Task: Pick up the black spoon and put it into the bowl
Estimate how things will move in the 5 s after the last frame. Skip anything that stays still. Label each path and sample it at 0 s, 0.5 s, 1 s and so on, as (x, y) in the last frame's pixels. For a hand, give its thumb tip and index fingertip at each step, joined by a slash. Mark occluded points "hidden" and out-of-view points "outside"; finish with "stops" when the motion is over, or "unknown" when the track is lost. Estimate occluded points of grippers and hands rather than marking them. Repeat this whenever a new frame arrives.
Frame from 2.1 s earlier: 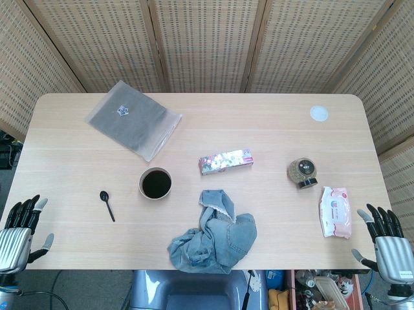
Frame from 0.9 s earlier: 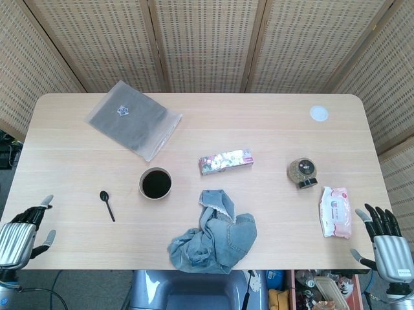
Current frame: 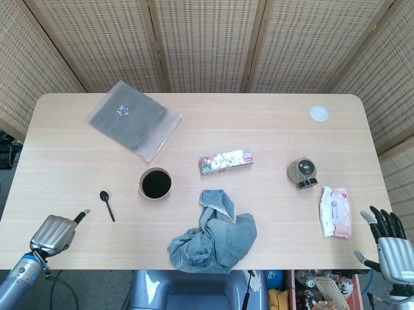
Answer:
black spoon: (107, 205) (107, 205) (107, 205) (109, 203) (113, 200) (113, 200) (114, 200) (112, 193) (105, 192) (103, 211) (103, 211)
left robot hand: (74, 232)/(89, 211) (81, 232)/(98, 212) (86, 231)/(103, 212) (92, 228)/(107, 211) (101, 223)/(115, 207) (100, 216)/(115, 198) (91, 213)/(105, 192) (88, 217)/(103, 196) (91, 220)/(105, 200) (94, 216)/(109, 196) (93, 216)/(108, 195)
right robot hand: (355, 251)/(361, 211) (357, 252)/(364, 212) (359, 252)/(366, 213) (362, 253)/(369, 213) (364, 254)/(371, 214) (365, 255)/(373, 215) stops

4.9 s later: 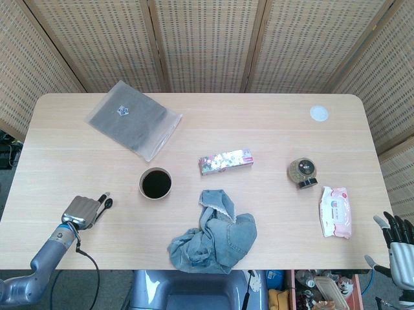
black spoon: (103, 211) (103, 211) (103, 211) (105, 208) (110, 204) (115, 200) (115, 200) (115, 200) (112, 197) (111, 193) (111, 193)
left robot hand: (94, 214)/(109, 193) (90, 223)/(105, 202) (91, 224)/(106, 205) (96, 220)/(111, 200) (102, 214)/(116, 196) (107, 211)/(121, 192) (99, 224)/(115, 206) (99, 225)/(114, 207) (94, 218)/(108, 199) (93, 210)/(106, 188) (94, 202)/(103, 178)

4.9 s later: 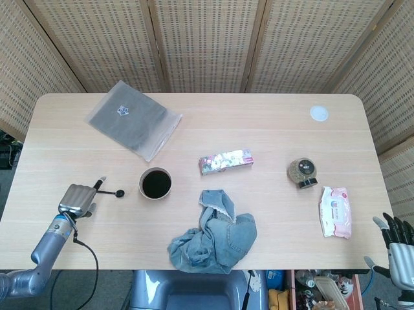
left robot hand: (94, 204)/(105, 178) (90, 194)/(96, 177) (90, 194)/(92, 181) (93, 196)/(94, 185) (96, 195)/(97, 186) (98, 195)/(100, 187) (100, 193)/(101, 188) (101, 193)/(102, 189) (101, 194)/(102, 190) (100, 194)/(100, 190) (91, 189)/(93, 184)

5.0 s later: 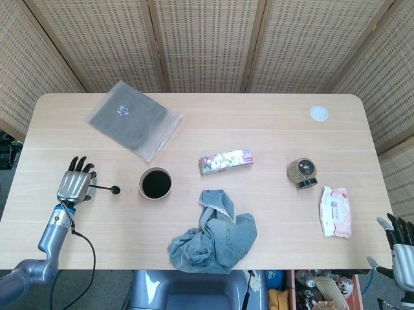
black spoon: (106, 188) (109, 181) (125, 175) (141, 179) (154, 181) (159, 179) (155, 178) (156, 181) stops
left robot hand: (91, 189)/(93, 184) (94, 180)/(97, 175) (113, 172)/(117, 168) (132, 171)/(136, 168) (149, 172)/(153, 168) (156, 170)/(160, 167) (153, 169)/(156, 166) (153, 173)/(157, 170) (155, 171)/(159, 167) (153, 174)/(157, 170) (156, 175)/(160, 171)
right robot hand: (367, 257)/(377, 218) (365, 257)/(375, 218) (365, 256)/(375, 217) (366, 256)/(375, 217) (367, 256)/(377, 217) (369, 256)/(380, 218) (371, 257)/(382, 219) (372, 257)/(384, 219) stops

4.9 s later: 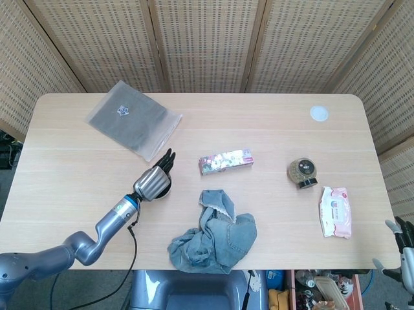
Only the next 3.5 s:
black spoon: (160, 183) (153, 178) (158, 181) (153, 179) stops
left robot hand: (157, 176)/(161, 172) (149, 170)/(153, 167) (155, 174)/(158, 170) (149, 171)/(153, 168) (140, 172)/(146, 168) (133, 178)/(144, 160) (87, 201)/(88, 168) (57, 225)/(51, 191)
right robot hand: (373, 259)/(386, 220) (373, 259)/(386, 220) (374, 259)/(387, 220) (373, 258)/(385, 220) (368, 255)/(378, 216) (360, 249)/(366, 210) (351, 244)/(354, 205) (346, 243)/(350, 203)

